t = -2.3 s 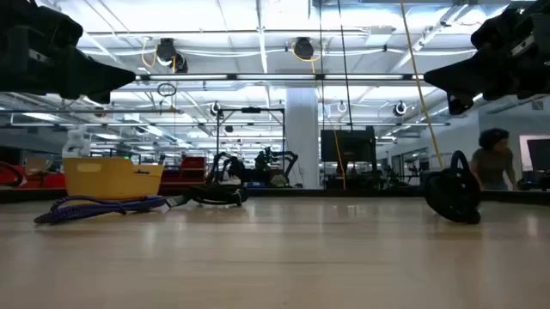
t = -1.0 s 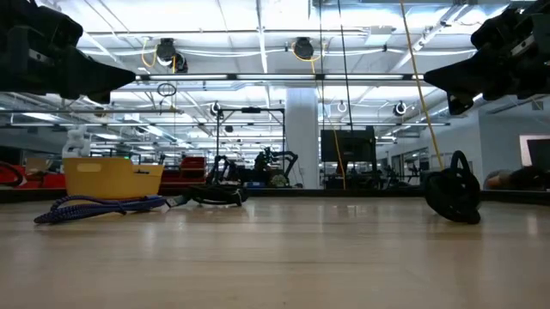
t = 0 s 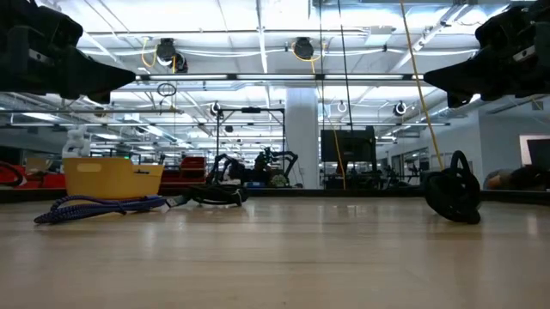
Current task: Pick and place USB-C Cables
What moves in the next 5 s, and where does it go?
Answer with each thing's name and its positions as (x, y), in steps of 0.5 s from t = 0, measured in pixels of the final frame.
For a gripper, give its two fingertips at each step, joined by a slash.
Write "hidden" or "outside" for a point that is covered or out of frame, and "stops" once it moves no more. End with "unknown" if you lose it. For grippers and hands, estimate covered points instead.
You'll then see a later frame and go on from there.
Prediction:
robot's left gripper: (134, 77)/(133, 76) (134, 77)/(133, 76) (134, 77)/(133, 76) (134, 77)/(133, 76) (134, 77)/(133, 76) (134, 77)/(133, 76) (135, 63)/(134, 62) (132, 5)/(130, 3) outside outside outside
robot's right gripper: (424, 96)/(424, 96) (424, 96)/(424, 96) (427, 69)/(427, 69) outside outside outside outside outside outside outside outside

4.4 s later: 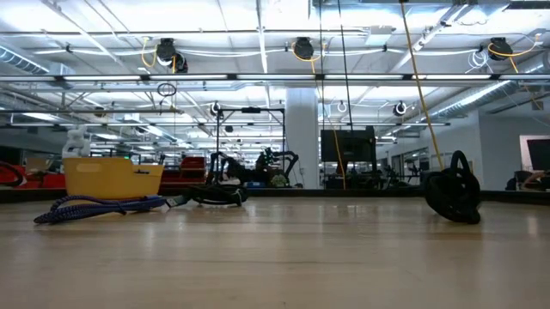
black coiled cable: (453, 191) (453, 191) (453, 191) (453, 191) (453, 191) (453, 191) (453, 191) (453, 191) (453, 191) (446, 186) (424, 166)
robot's right gripper: outside outside outside outside outside (400, 13)/(400, 13) (421, 81)/(416, 84) (451, 168)/(435, 170) (452, 199)/(432, 200) (440, 202)/(434, 202) (438, 202)/(436, 202)

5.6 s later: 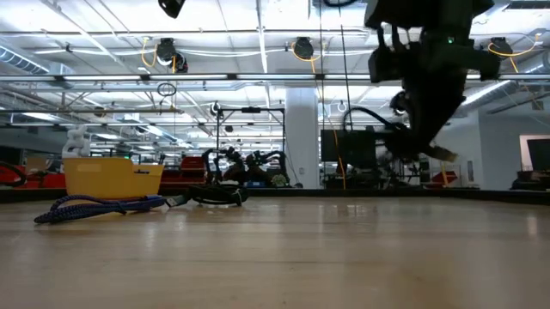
black coiled cable: (397, 142) (357, 92) (335, 50) (359, 17) hidden hidden hidden hidden hidden hidden hidden
robot's right gripper: (413, 155)/(413, 155) (389, 112)/(389, 112) (366, 76)/(366, 76) (367, 31)/(367, 31) outside outside outside outside outside outside outside

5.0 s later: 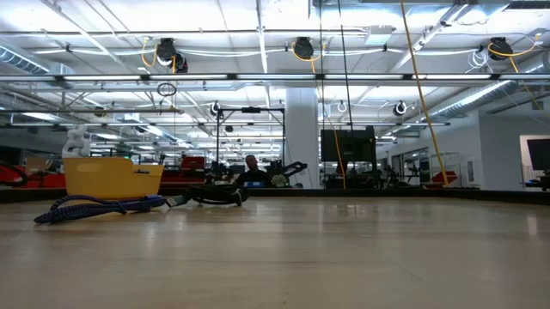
black coiled cable: hidden hidden hidden (123, 32) (91, 47) (88, 60) (119, 87) (123, 113) (126, 132) (130, 149) (133, 167)
robot's left gripper: outside outside outside (157, 2)/(157, 1) (113, 47)/(113, 46) (119, 55)/(118, 54) (142, 83)/(142, 82) (135, 107)/(137, 107) (137, 128)/(139, 128) (134, 154)/(136, 155) (133, 158)/(136, 159)
robot's right gripper: outside outside outside outside outside outside outside outside outside outside outside/(378, 1)

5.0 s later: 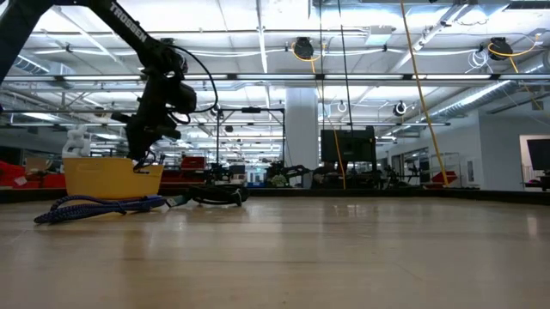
robot's left gripper: (133, 158)/(136, 159) (127, 142)/(134, 146) (153, 94)/(160, 95) (163, 62)/(161, 56) outside outside outside outside outside outside (134, 6)/outside
robot's right gripper: outside/(378, 1) outside/(379, 3) outside/(378, 2) outside/(377, 0) outside/(380, 5) outside/(379, 3) outside outside outside outside outside

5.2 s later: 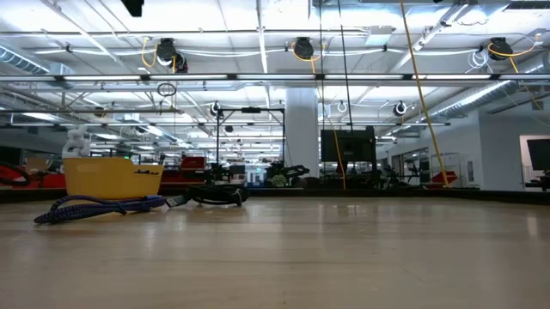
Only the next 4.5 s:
purple braided cable: (100, 209) (100, 209) (100, 209) (100, 209) (100, 209) (100, 209) (100, 174) (95, 89) (81, 30) (96, 28)
robot's left gripper: (138, 19)/(139, 9) (146, 65)/(149, 63) (134, 128)/(146, 129) (112, 188)/(129, 190) (110, 211)/(127, 214) (111, 214)/(127, 216) (120, 205)/(121, 206) (115, 100)/(115, 99) (88, 35)/(86, 32) (104, 35)/(102, 32)

